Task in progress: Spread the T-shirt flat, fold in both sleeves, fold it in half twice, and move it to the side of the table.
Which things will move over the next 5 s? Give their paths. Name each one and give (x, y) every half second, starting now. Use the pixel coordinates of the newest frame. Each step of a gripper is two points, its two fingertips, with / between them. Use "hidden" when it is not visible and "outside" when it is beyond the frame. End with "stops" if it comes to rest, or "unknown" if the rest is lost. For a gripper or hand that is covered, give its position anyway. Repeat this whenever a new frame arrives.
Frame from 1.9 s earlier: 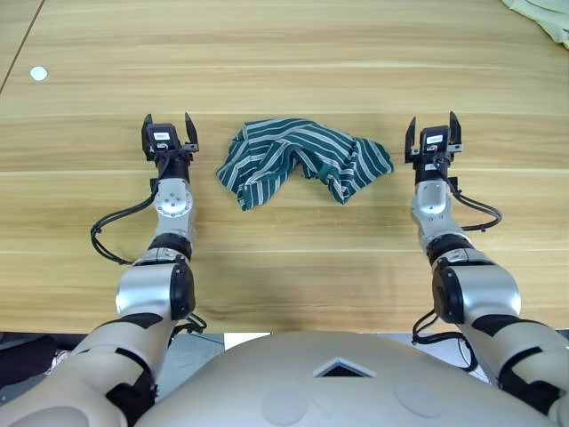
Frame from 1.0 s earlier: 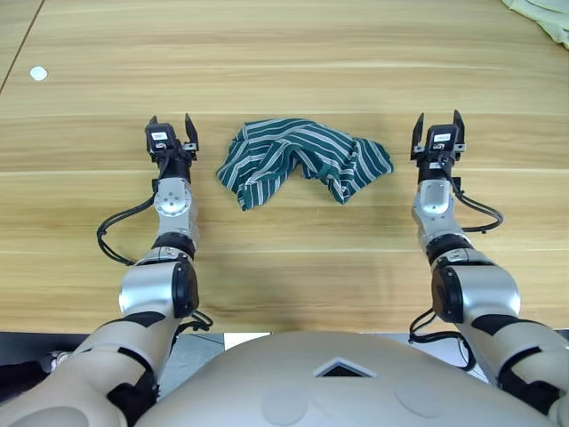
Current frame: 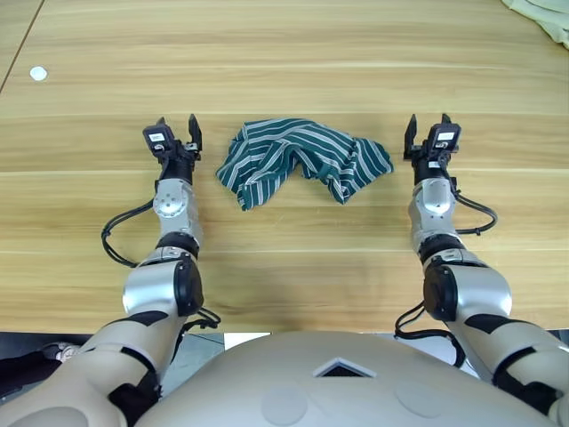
green striped T-shirt: (303, 157) (303, 157) (303, 157) (303, 157) (303, 159) (303, 159) (303, 159) (304, 160) (309, 162) (313, 133) (308, 55)
left gripper: (163, 117)/(192, 114) (221, 125)/(249, 150) (251, 183)/(274, 208) (244, 179)/(266, 202) (248, 189)/(266, 204) (252, 187)/(262, 195) (255, 185)/(259, 189) (257, 185)/(261, 189) (238, 167)/(243, 172) (207, 141)/(213, 147) outside
right gripper: (413, 114)/(445, 113) (340, 172)/(373, 145) (314, 216)/(338, 193) (329, 206)/(352, 183) (331, 189)/(350, 181) (329, 187)/(346, 179) (328, 185)/(342, 178) (326, 183)/(336, 178) (370, 172)/(377, 167) (437, 157)/(444, 151) outside

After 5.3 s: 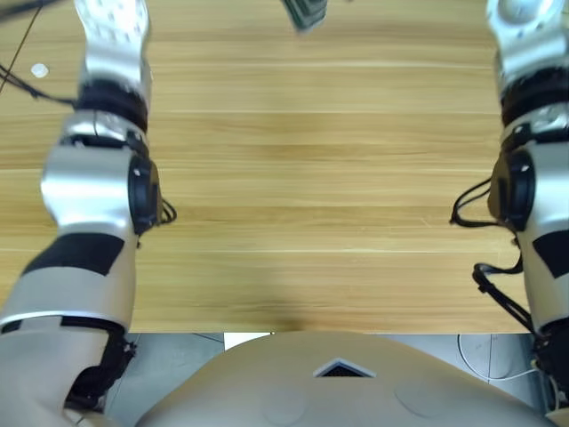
green striped T-shirt: (305, 9) (311, 67) (318, 122) (321, 167) (311, 174) (302, 192) (302, 192) (309, 188) (322, 180) stops
left gripper: outside outside outside (255, 113)/(270, 144) (267, 187)/(275, 210) (248, 197)/(264, 220) (226, 140)/(252, 171) (191, 118)/(221, 143) (171, 164)/(189, 185) (195, 171)/(203, 193) (209, 181)/(212, 194)
right gripper: outside outside outside (395, 212)/(408, 197) (388, 165)/(401, 148) (368, 82)/(380, 67) (344, 129)/(350, 116) (356, 113)/(364, 101) (392, 18)/(411, 7) (468, 12)/(495, 2) (504, 14)/(534, 3)

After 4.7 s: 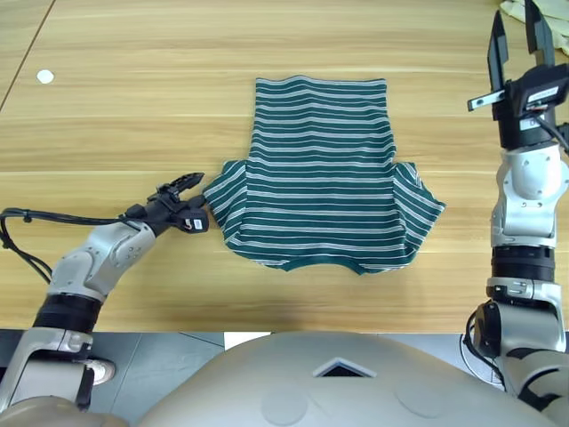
left gripper: (204, 173)/(209, 196) (212, 187)/(214, 193) (211, 182)/(213, 187) (229, 179)/(231, 183) (259, 175)/(261, 180) (264, 154)/(272, 166) (263, 129)/(278, 150) (263, 109)/(284, 138) (267, 112)/(285, 140) (272, 115)/(289, 144) (275, 121)/(291, 149)
right gripper: (498, 10)/(528, 0) (509, 16)/(538, 5) (509, 22)/(537, 12) (499, 35)/(526, 25) (476, 48)/(501, 38) (463, 109)/(482, 99) (453, 182)/(465, 171) (443, 237)/(449, 226) (435, 221)/(441, 208) (429, 207)/(433, 196) (423, 194)/(426, 189)

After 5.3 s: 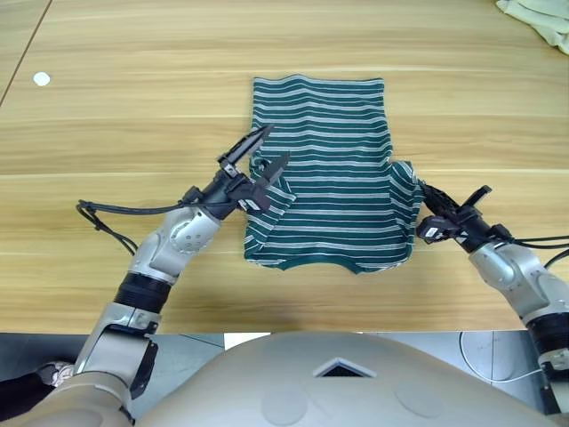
green striped T-shirt: (326, 177) (322, 175) (320, 174) (320, 174) (320, 174) (320, 174) (320, 174) (320, 179) (320, 186) (313, 176) (313, 148)
left gripper: (274, 124)/(290, 152) (274, 129)/(289, 156) (269, 134)/(283, 160) (258, 167)/(265, 195) (247, 221)/(244, 252) (259, 234)/(255, 254) (263, 236)/(261, 243) (266, 245)/(265, 250) (270, 257)/(269, 262) (250, 207)/(252, 212) (246, 124)/(250, 129)
right gripper: (418, 186)/(421, 181) (392, 188)/(395, 183) (372, 196)/(379, 183) (388, 214)/(397, 195) (419, 244)/(428, 222) (409, 246)/(416, 224) (392, 256)/(395, 232) (390, 260)/(392, 244) (392, 262)/(394, 257) (391, 196)/(394, 189) (382, 111)/(386, 103)

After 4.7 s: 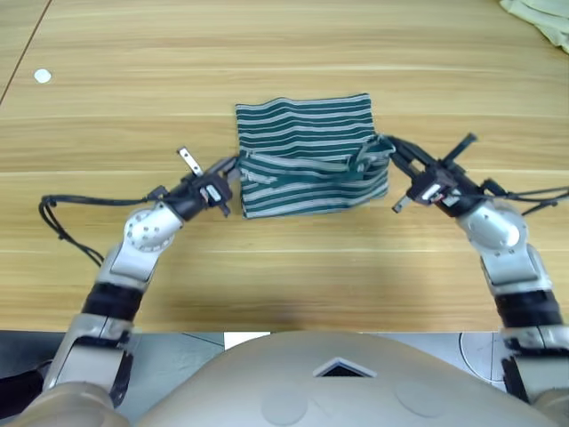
green striped T-shirt: (311, 157) (314, 141) (309, 141) (314, 148) (347, 181) (358, 181) (321, 165) (314, 174) stops
left gripper: (239, 157)/(243, 162) (251, 102)/(254, 108) (205, 76)/(220, 89) (178, 60)/(203, 76) (215, 67)/(237, 86) (312, 110)/(317, 138) (294, 143)/(295, 166) (265, 130)/(276, 153) (235, 142)/(248, 164) (234, 198)/(238, 222) (268, 200)/(264, 232)
right gripper: (384, 145)/(388, 136) (380, 88)/(385, 81) (317, 126)/(319, 105) (289, 168)/(288, 141) (347, 196)/(353, 168) (391, 92)/(430, 58) (398, 95)/(433, 66) (370, 176)/(389, 149) (361, 203)/(376, 176) (392, 200)/(409, 174) (391, 228)/(397, 204)

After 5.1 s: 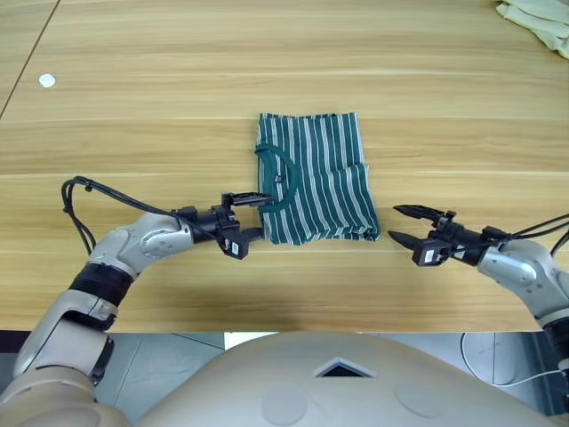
green striped T-shirt: (315, 179) (315, 179) (315, 178) (313, 191) (312, 196) (312, 175) (311, 171) (310, 169) stops
left gripper: (274, 197)/(269, 231) (278, 221)/(274, 238) (280, 216)/(277, 225) (275, 231)/(274, 236) (268, 222)/(269, 227) (265, 158)/(267, 164) (244, 135)/(254, 149) (222, 112)/(244, 133) (217, 116)/(244, 133) (222, 101)/(250, 121) (309, 139)/(309, 168)
right gripper: (388, 231)/(393, 207) (373, 238)/(375, 211) (366, 232)/(368, 221) (368, 241)/(369, 236) (371, 224)/(374, 218) (369, 156)/(373, 149) (342, 143)/(351, 124) (306, 141)/(319, 114) (286, 149)/(297, 127) (254, 87)/(275, 61) (366, 96)/(397, 75)

